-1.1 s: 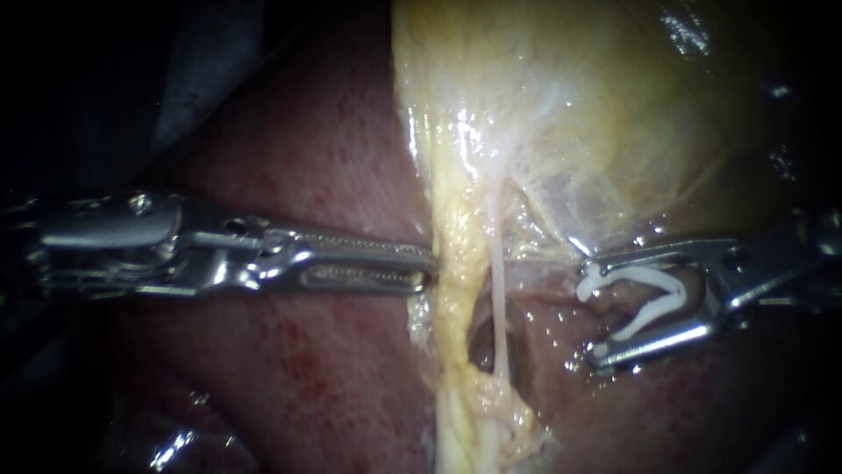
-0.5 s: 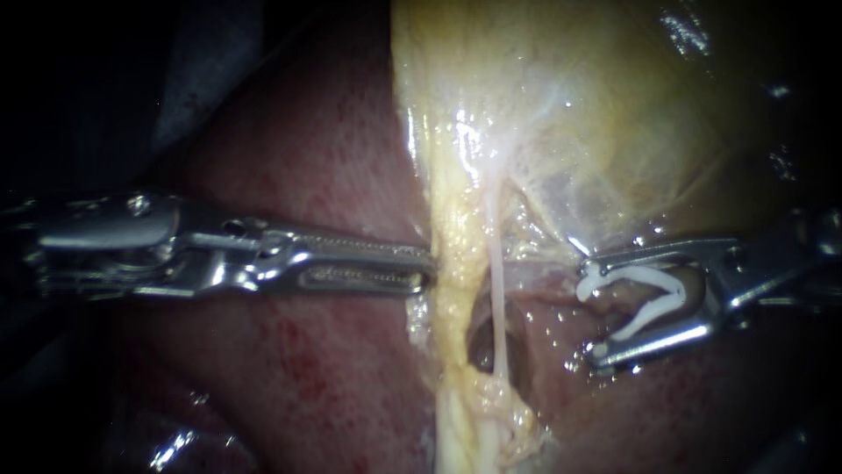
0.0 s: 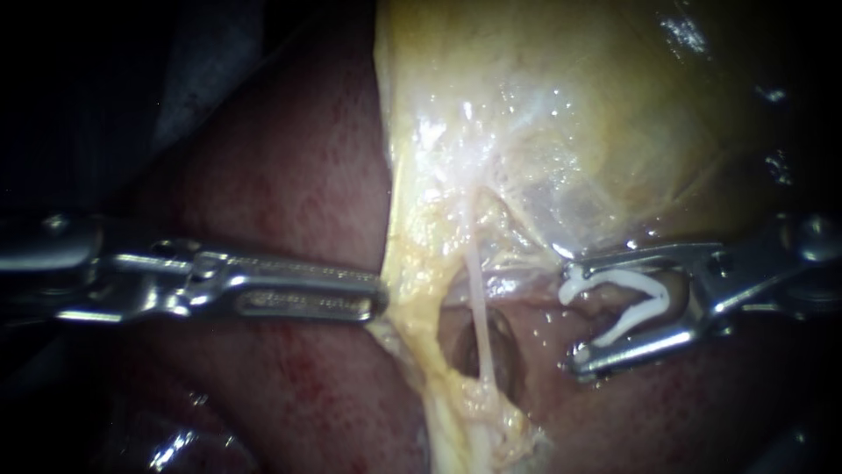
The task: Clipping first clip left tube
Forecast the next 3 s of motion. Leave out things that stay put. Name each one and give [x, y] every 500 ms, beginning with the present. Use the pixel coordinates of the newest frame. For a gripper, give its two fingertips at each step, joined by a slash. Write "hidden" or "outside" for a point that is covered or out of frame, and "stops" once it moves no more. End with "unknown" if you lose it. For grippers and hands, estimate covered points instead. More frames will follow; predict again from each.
white surgical clip: [616, 307] [575, 319] [512, 348] [485, 363] [463, 374] [435, 401] [424, 398]
right gripper: [563, 267]/[572, 370] [522, 282]/[527, 384] [464, 309]/[462, 408] [442, 322]/[439, 421] [425, 333]/[416, 433] [391, 377]/[391, 444] [379, 393]/[380, 419]

